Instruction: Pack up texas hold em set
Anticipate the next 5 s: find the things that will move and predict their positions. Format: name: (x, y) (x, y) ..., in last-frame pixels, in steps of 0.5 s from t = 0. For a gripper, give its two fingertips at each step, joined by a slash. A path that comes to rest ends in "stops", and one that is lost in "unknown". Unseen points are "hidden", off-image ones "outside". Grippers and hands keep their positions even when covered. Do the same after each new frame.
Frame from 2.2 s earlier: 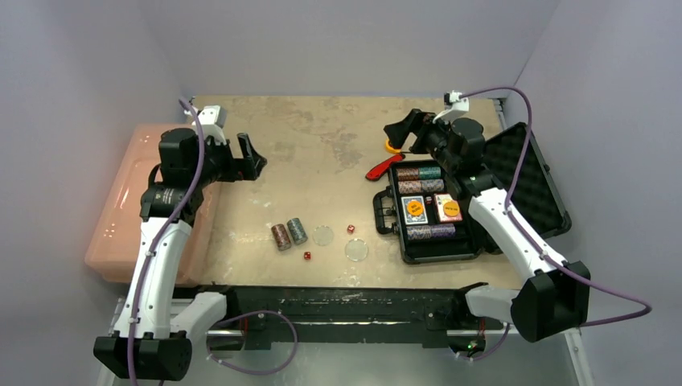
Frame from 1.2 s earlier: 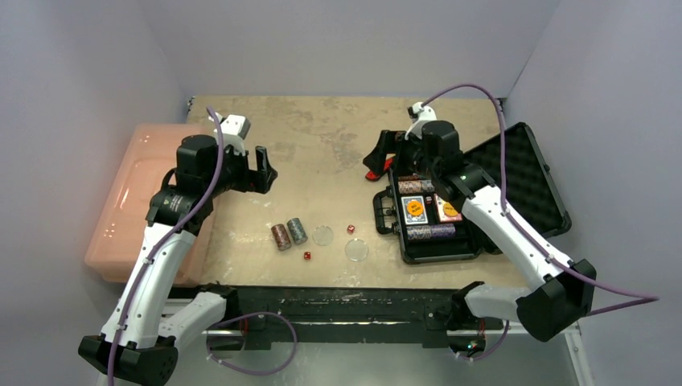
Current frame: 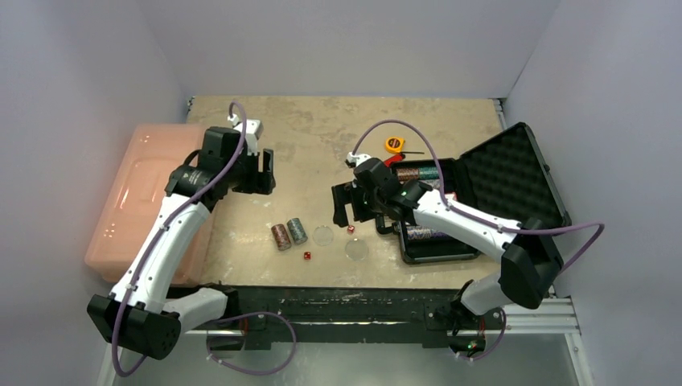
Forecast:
robot's right gripper: (335, 219)/(360, 212) (341, 242)/(370, 235) (343, 251)/(372, 245) (344, 252)/(371, 246) (344, 252)/(366, 246) (344, 253)/(364, 247) (344, 254)/(363, 247) (334, 229)/(354, 223) (350, 193)/(371, 189) (391, 179)/(412, 180) (396, 192)/(415, 194)

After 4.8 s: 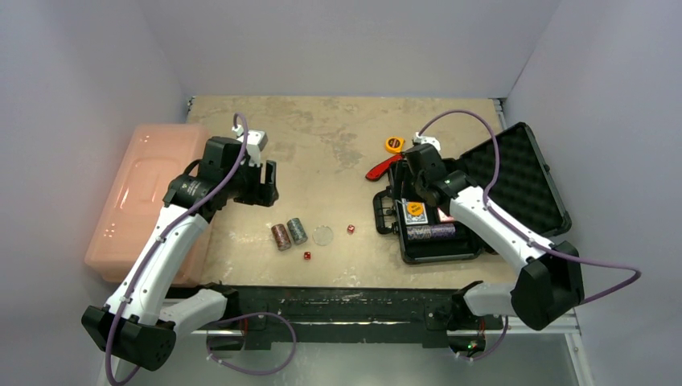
robot's left gripper: (257, 192)/(278, 196) (258, 194)/(280, 198) (260, 195)/(281, 199) (262, 195)/(283, 200) (262, 196)/(283, 200) (262, 196)/(283, 200) (262, 195)/(282, 200) (254, 191)/(277, 196) (233, 185)/(267, 190) (225, 183)/(260, 187) (229, 184)/(261, 188)
robot's right gripper: (395, 191)/(415, 193) (400, 196)/(420, 199) (403, 202)/(422, 205) (406, 205)/(424, 209) (405, 206)/(424, 210) (403, 204)/(428, 209) (401, 183)/(429, 188) (381, 186)/(410, 184) (340, 210)/(366, 199) (315, 226)/(339, 211) (311, 239)/(335, 223)

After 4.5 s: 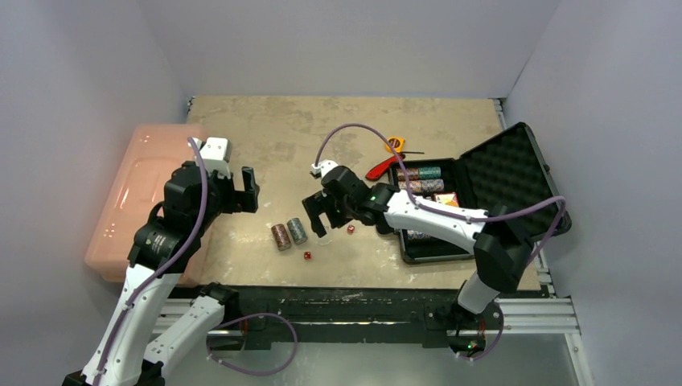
robot's right gripper: (313, 227)/(338, 212) (311, 240)/(335, 224) (311, 244)/(335, 228) (312, 242)/(333, 228) (312, 242)/(331, 229) (313, 240)/(327, 230) (321, 243)/(336, 234) (318, 227)/(334, 218) (326, 216)/(343, 207) (355, 191)/(374, 189) (364, 191)/(383, 193)

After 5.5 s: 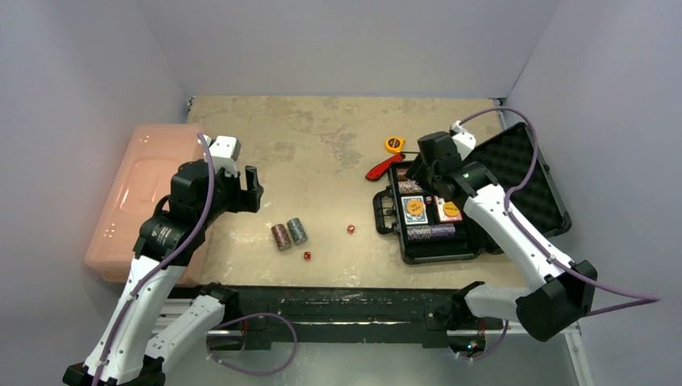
robot's right gripper: (411, 172)/(427, 182) (435, 190)/(448, 203) (440, 201)/(453, 213) (446, 202)/(458, 215) (445, 200)/(458, 212) (445, 194)/(468, 214) (450, 178)/(473, 199) (425, 162)/(452, 176) (388, 174)/(414, 175) (361, 195)/(386, 191) (358, 200)/(384, 196)

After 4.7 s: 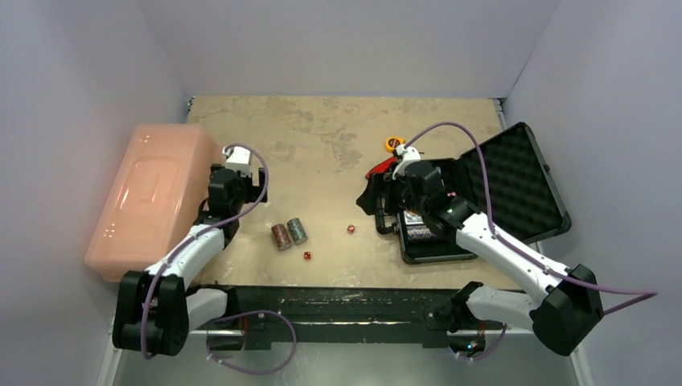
robot's right gripper: (358, 200)/(383, 196) (357, 203)/(382, 200) (347, 214)/(372, 211) (338, 228)/(358, 224) (336, 222)/(352, 219) (340, 227)/(353, 224) (343, 229)/(352, 227) (346, 229)/(351, 228) (346, 214)/(352, 213) (400, 187)/(405, 188) (426, 189)/(432, 191)

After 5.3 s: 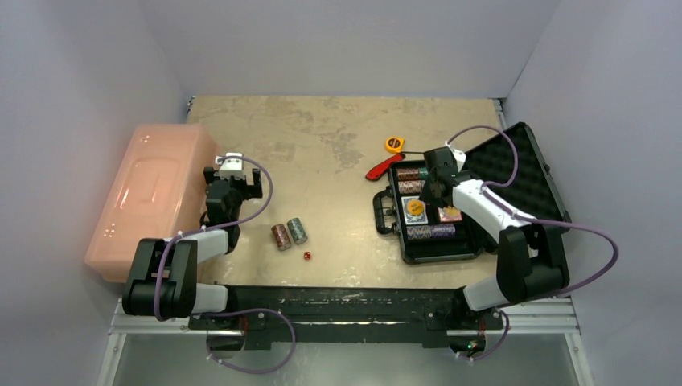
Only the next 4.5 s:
robot's left gripper: (227, 174)/(257, 175) (227, 174)/(257, 175) (227, 174)/(257, 175) (227, 174)/(257, 175) (227, 174)/(257, 175) (227, 174)/(257, 175) (225, 175)/(255, 176) (219, 181)/(247, 166) (256, 219)/(277, 215) (289, 246)/(298, 247)
robot's right gripper: (425, 199)/(430, 201) (428, 199)/(434, 202) (428, 199)/(434, 202) (428, 203)/(434, 206) (421, 197)/(437, 205) (424, 179)/(451, 193) (425, 176)/(453, 189) stops

